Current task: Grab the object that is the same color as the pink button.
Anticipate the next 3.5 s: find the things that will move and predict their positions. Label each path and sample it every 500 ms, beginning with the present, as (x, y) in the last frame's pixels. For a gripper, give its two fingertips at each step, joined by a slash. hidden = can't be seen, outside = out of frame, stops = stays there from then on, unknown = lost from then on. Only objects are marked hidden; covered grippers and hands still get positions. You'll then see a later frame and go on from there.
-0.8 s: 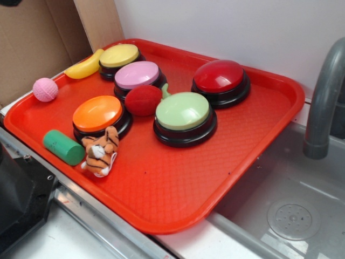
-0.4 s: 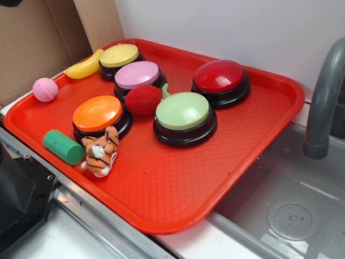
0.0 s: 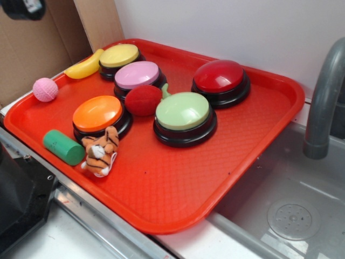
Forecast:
pink dimpled ball: (45, 90) (45, 90) (45, 90) (45, 90) (48, 88) (49, 87) (52, 74) (63, 54)
robot's right gripper: outside/(36, 17) (5, 32)/(50, 27) (13, 63)/(54, 52) (26, 97)/(62, 85) (31, 101)/(64, 88) (40, 98)/(63, 89) (49, 79)/(72, 77) (68, 61)/(87, 61)

